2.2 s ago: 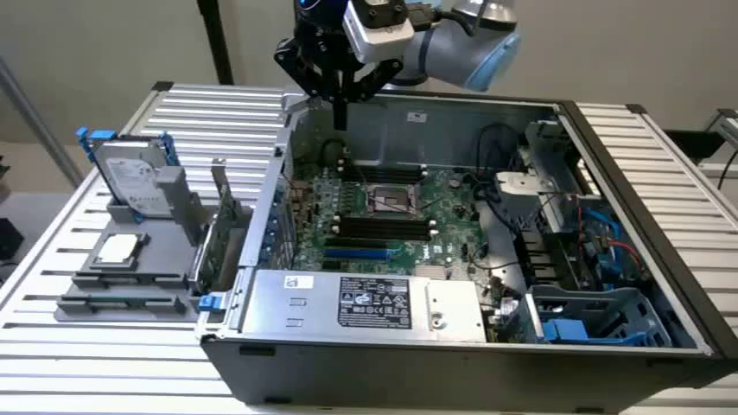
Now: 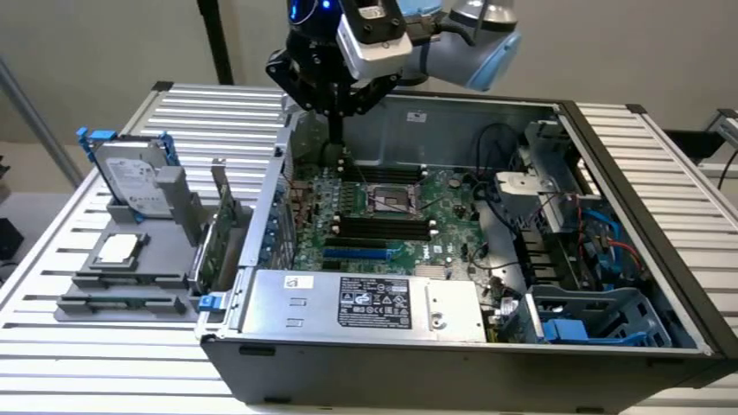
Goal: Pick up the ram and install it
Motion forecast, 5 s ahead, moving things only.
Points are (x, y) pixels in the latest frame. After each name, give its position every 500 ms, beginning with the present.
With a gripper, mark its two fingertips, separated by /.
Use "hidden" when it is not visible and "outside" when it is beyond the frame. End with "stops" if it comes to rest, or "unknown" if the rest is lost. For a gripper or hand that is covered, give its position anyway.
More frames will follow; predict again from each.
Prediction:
gripper: (338, 138)/(337, 138) (324, 147)/(324, 147) (303, 155)/(303, 154) (280, 160)/(280, 160) (257, 166)/(256, 165) (232, 170)/(231, 170) (207, 174)/(207, 174) (183, 179)/(182, 179) (159, 184)/(158, 184) (135, 189)/(135, 189) (113, 196)/(112, 196)

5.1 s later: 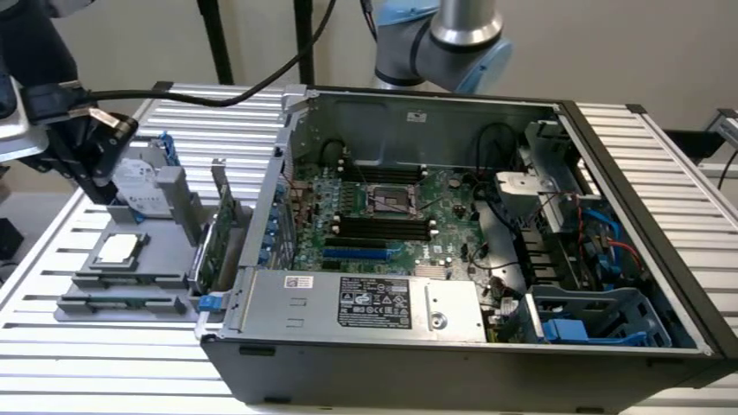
gripper: (108, 197)/(108, 197) (87, 203)/(86, 203) (69, 205)/(69, 205) (65, 209)/(65, 209) stops

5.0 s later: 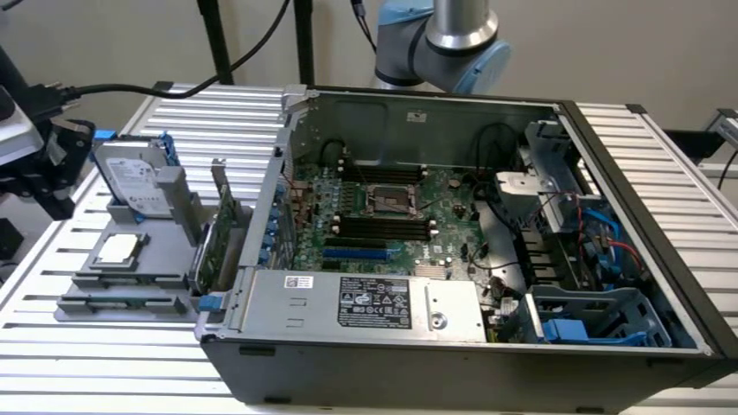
gripper: (67, 212)/(67, 212) (69, 214)/(68, 214) (70, 216)/(69, 217) (71, 219)/(71, 219) (73, 221)/(72, 221) (74, 223)/(73, 223) (75, 225)/(74, 225) (76, 227)/(76, 228) (77, 229)/(77, 230) stops

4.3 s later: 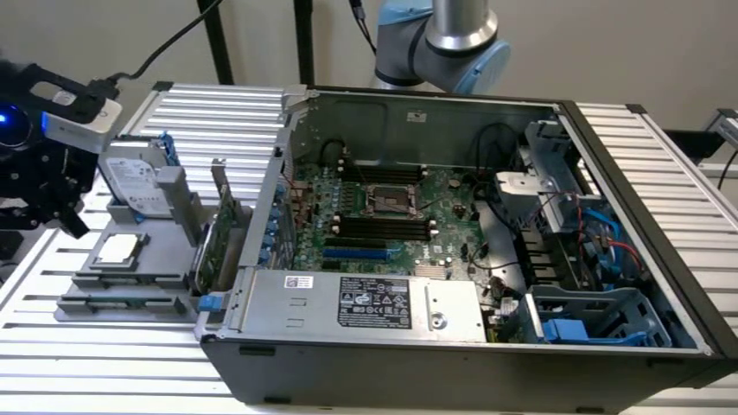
gripper: (78, 231)/(78, 231) (79, 233)/(79, 233) (80, 235)/(80, 236) (81, 237)/(80, 237) (82, 238)/(82, 238) (89, 239)/(89, 239) (92, 238)/(90, 241) (98, 230)/(85, 250) (103, 233)/(87, 257) (106, 238)/(91, 262) (110, 243)/(94, 267)

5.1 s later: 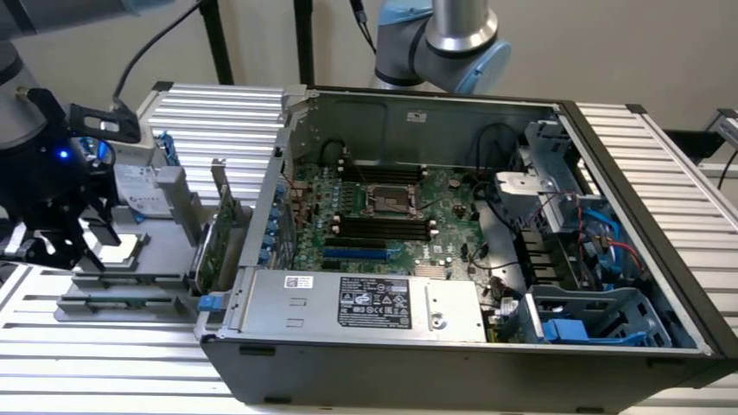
gripper: (110, 244)/(95, 268) (113, 249)/(99, 273) (116, 254)/(103, 277) (119, 259)/(106, 282) (122, 264)/(109, 287) stops

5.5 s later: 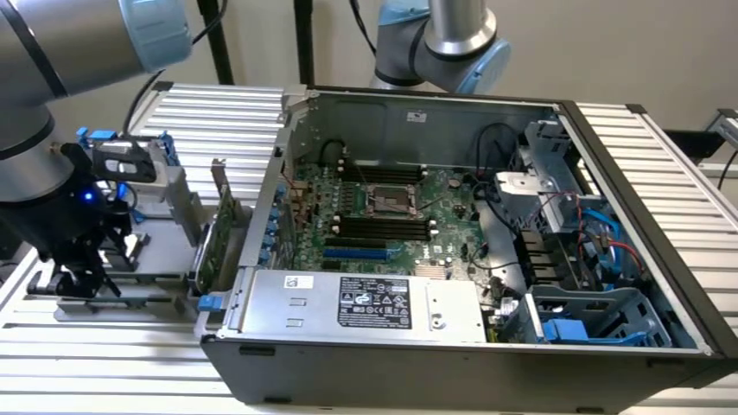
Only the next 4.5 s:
gripper: (123, 270)/(111, 294) (125, 277)/(113, 301) (126, 283)/(115, 307) (129, 287)/(118, 311) (130, 290)/(119, 313) (130, 291)/(120, 315) (130, 292)/(120, 315) (130, 292)/(119, 316) (129, 296)/(121, 312) (129, 297)/(123, 311)

